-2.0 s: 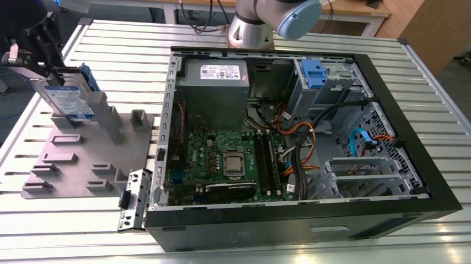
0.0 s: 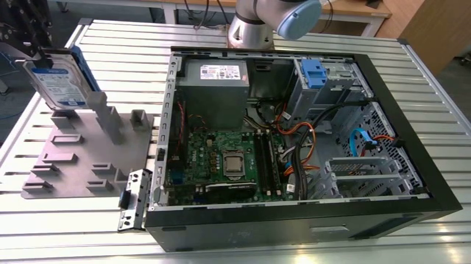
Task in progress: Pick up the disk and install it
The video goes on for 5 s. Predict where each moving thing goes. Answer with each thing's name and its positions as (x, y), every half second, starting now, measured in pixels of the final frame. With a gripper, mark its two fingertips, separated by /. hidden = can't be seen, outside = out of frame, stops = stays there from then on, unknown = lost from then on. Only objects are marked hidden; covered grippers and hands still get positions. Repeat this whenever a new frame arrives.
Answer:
hard disk in blue caddy: (60, 78) (58, 75) (55, 70) (52, 65) (49, 60) (47, 55) (46, 54) (46, 53) (45, 52) (44, 50) (43, 47)
black robot gripper: (43, 67)/(47, 62) (40, 63)/(43, 57) (36, 57)/(39, 52) (32, 51)/(35, 46) (27, 45)/(31, 40) (23, 39)/(27, 34) (22, 38)/(26, 33) (22, 37)/(25, 32) (21, 36)/(24, 30) (19, 33)/(22, 28) (17, 30)/(21, 25)

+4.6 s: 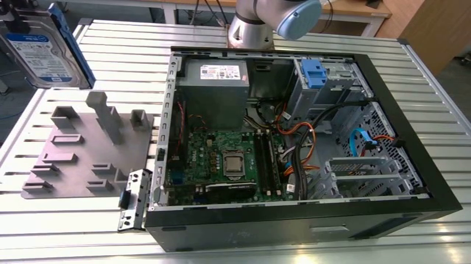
hard disk in blue caddy: (43, 49) (42, 47) (41, 45) (40, 42) (39, 41) (38, 39) (38, 38) (37, 36) (36, 34) (35, 32) (34, 30)
black robot gripper: (18, 32)/(22, 27) (17, 30)/(20, 25) (15, 27)/(19, 22) (14, 25)/(17, 20) (12, 23)/(16, 18) (11, 21)/(15, 16) (10, 20)/(14, 15) (9, 17)/(13, 12) (8, 14)/(11, 10) (6, 12)/(10, 7) (5, 10)/(9, 5)

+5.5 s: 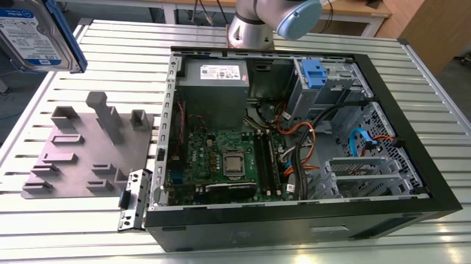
hard disk in blue caddy: (33, 28) (31, 24) (31, 24) (32, 24) (35, 24) (43, 25) (51, 24) (52, 22) (52, 19) (53, 16) (55, 15)

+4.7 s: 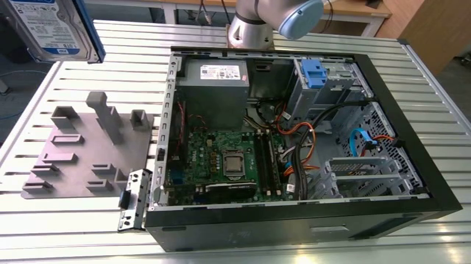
hard disk in blue caddy: (53, 15) (57, 14) (61, 13) (65, 12) (69, 11) (78, 11) (89, 11) (101, 12) (113, 12) (126, 13) (140, 14)

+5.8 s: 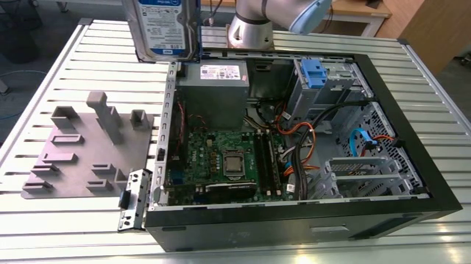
hard disk in blue caddy: (163, 15) (178, 16) (193, 17) (208, 18) (222, 20) (238, 21) (252, 22) (263, 24) (267, 24) (269, 25) (269, 27)
black robot gripper: outside outside outside outside outside (248, 2)/(247, 0) (257, 3)/(256, 0) (269, 4)/(269, 0) (273, 4)/(272, 1) (275, 5)/(274, 1) (276, 7)/(275, 3)

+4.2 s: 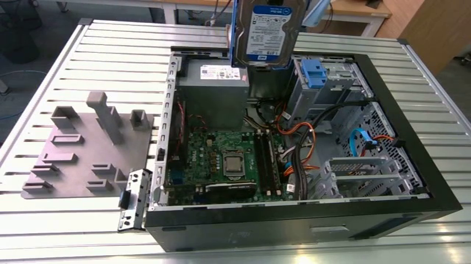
hard disk in blue caddy: (269, 24) (269, 25) (270, 28) (271, 32) (272, 36) (273, 41) (275, 47) (277, 53) (278, 59) (280, 66) (280, 70)
black robot gripper: (274, 4)/(274, 1) (275, 6)/(275, 2) (277, 8)/(276, 4) (277, 12)/(277, 7) (278, 17)/(278, 11) (280, 22)/(279, 17) (282, 29)/(281, 23) (284, 36)/(283, 30) (286, 43)/(285, 37) (288, 51)/(287, 44) (289, 55)/(288, 48)

